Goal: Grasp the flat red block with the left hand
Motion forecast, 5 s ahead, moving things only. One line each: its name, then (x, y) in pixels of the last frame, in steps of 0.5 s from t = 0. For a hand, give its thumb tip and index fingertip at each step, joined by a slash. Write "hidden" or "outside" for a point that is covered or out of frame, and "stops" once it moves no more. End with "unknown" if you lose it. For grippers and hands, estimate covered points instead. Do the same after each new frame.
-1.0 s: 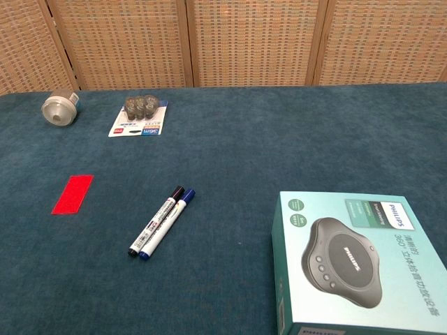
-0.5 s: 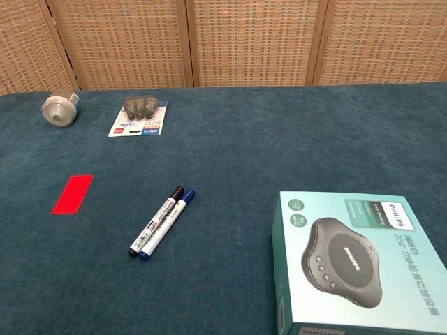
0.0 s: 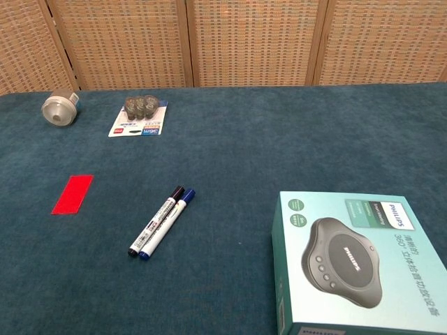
left robot hand: outside (36, 156)/(63, 131) (55, 166)/(74, 153) (68, 176)/(83, 167) (71, 181)/(85, 173) (64, 183)/(76, 179) (61, 173)/(73, 165) (68, 168)/(80, 158) (72, 172)/(80, 165) (75, 175)/(80, 172) (76, 177)/(79, 175)

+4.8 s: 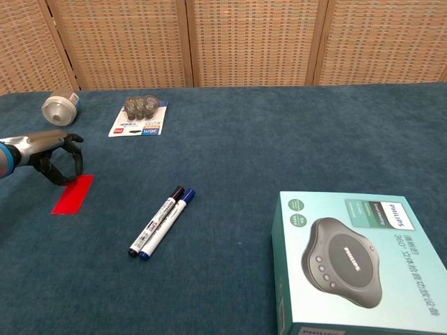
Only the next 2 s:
left robot hand: (76, 178)/(79, 175) (75, 177)/(78, 174) (78, 178)/(80, 176) (78, 177)/(80, 174) (53, 173)/(55, 171)

